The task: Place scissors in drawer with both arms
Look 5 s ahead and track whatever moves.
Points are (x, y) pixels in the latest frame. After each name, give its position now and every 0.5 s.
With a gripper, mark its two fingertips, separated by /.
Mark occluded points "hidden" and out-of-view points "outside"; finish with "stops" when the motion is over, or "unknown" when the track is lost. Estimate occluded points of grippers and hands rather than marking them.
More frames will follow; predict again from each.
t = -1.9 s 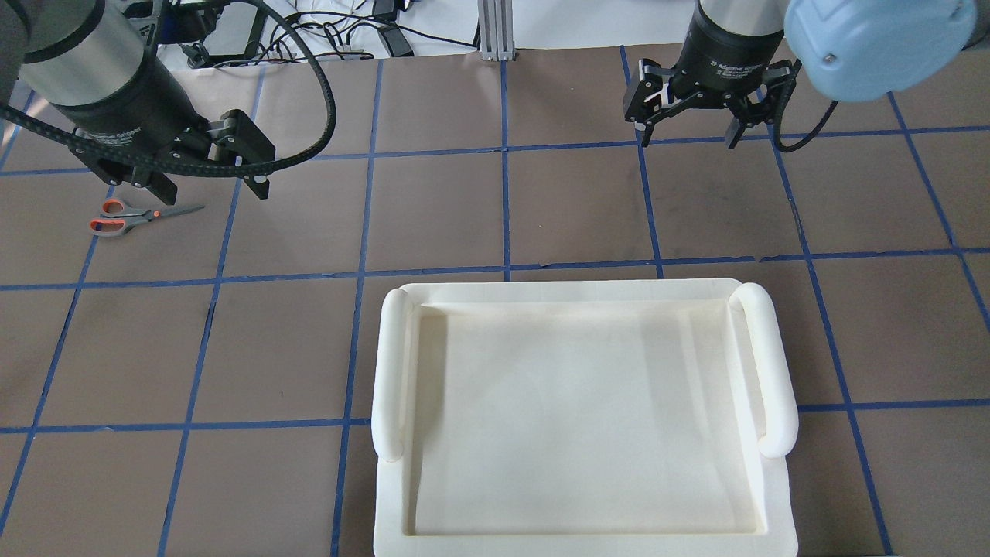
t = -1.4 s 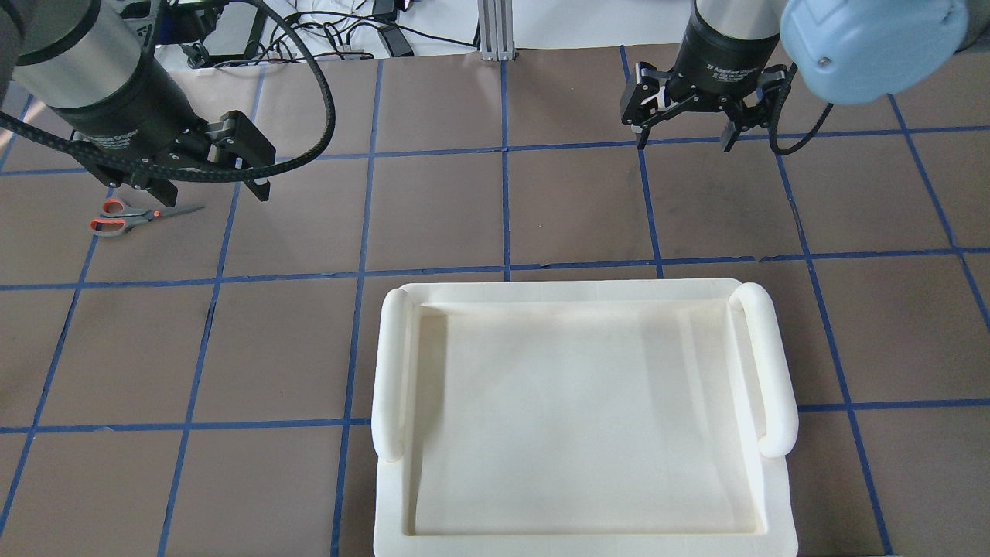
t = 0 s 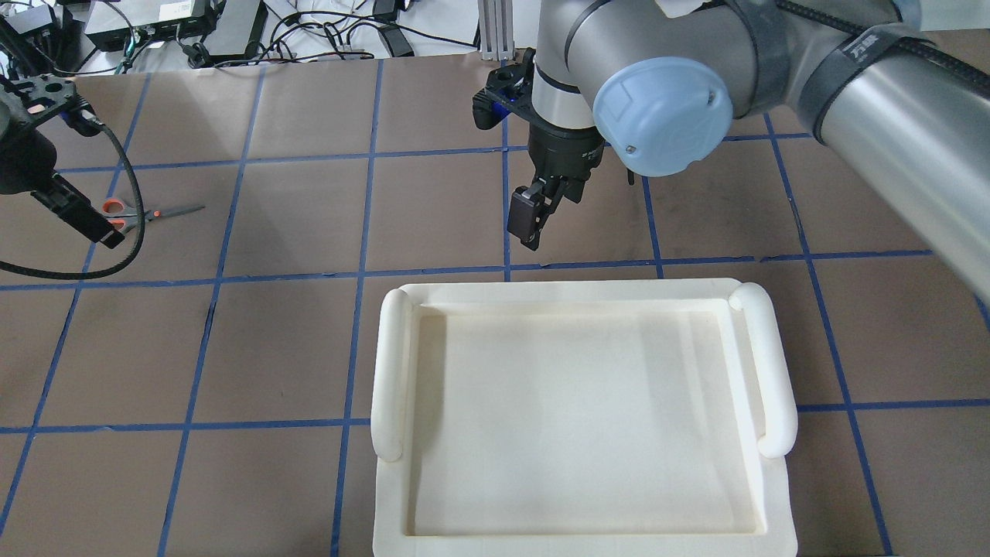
orange-handled scissors: (139, 215) (139, 215) (139, 215) (139, 215) (139, 215) (139, 215) (139, 215) (139, 215) (139, 215) (134, 209) (135, 187)
wooden drawer with white handle: hidden hidden hidden hidden hidden hidden hidden (557, 371) (554, 358) (548, 327) (546, 300)
white plastic tray: (583, 419) (583, 419) (583, 419) (583, 419) (583, 419) (583, 419) (583, 419) (583, 419) (583, 418) (574, 397) (582, 405)
robot's left gripper: (81, 206)/(120, 241) (55, 227)/(71, 270) (70, 223)/(76, 269) (92, 209)/(89, 255) (127, 207)/(122, 251) (140, 198)/(135, 242) (144, 193)/(140, 237) (149, 200)/(145, 236) (148, 209)/(146, 226) (143, 203)/(141, 219) (141, 182)/(139, 199)
robot's right gripper: (533, 243)/(573, 200) (554, 266)/(553, 216) (568, 278)/(552, 233) (562, 286)/(552, 242) (554, 301)/(546, 257) (554, 307)/(546, 265) (553, 310)/(547, 272) (554, 306)/(550, 279) (550, 283)/(548, 271) (538, 249)/(536, 238) (537, 223)/(534, 212)

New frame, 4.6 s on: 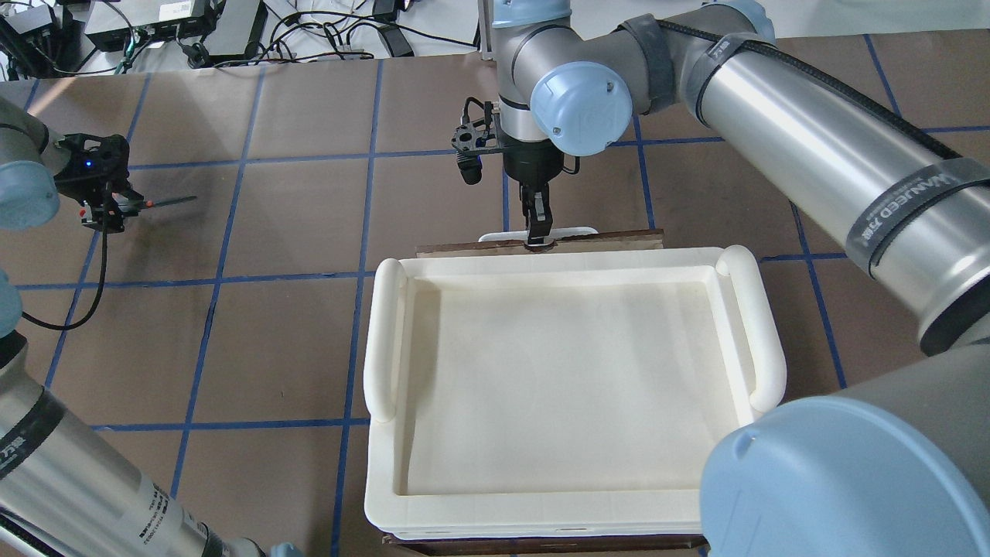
orange-handled scissors: (133, 207) (135, 185) (137, 171) (162, 155) (207, 139) (312, 144) (420, 182) (477, 233) (494, 263) (499, 271) (504, 280)
wooden drawer with white handle: (548, 322) (546, 296) (543, 275) stops
white plastic tray: (572, 391) (582, 407) (583, 418) stops
robot's left gripper: (141, 201)/(139, 217) (142, 179)/(139, 197) (144, 166)/(140, 184) (164, 153)/(160, 171) (209, 135)/(206, 154) (322, 138)/(322, 157) (436, 172)/(441, 193) (485, 234)/(492, 255) (505, 266)/(512, 287) (503, 270)/(510, 291) (504, 258)/(516, 296)
robot's right gripper: (537, 245)/(535, 233) (536, 218)/(533, 207) (529, 192)/(526, 179) (543, 180)/(538, 149) (610, 148)/(616, 95) (686, 169)/(730, 123) (680, 159)/(756, 141) (624, 174)/(702, 160) (633, 165)/(713, 156) (654, 153)/(736, 151) (653, 144)/(735, 144)

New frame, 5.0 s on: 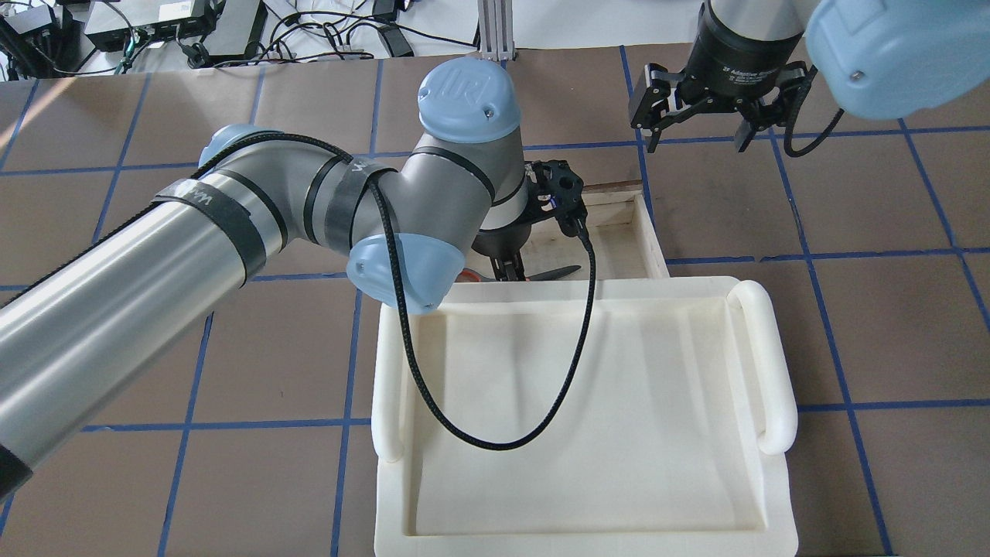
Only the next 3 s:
robot's left gripper: (504, 258)/(516, 296) (479, 231)/(507, 281) (390, 185)/(437, 224) (282, 175)/(347, 197) (211, 189)/(290, 189) (164, 181)/(249, 174) (150, 185)/(238, 176)

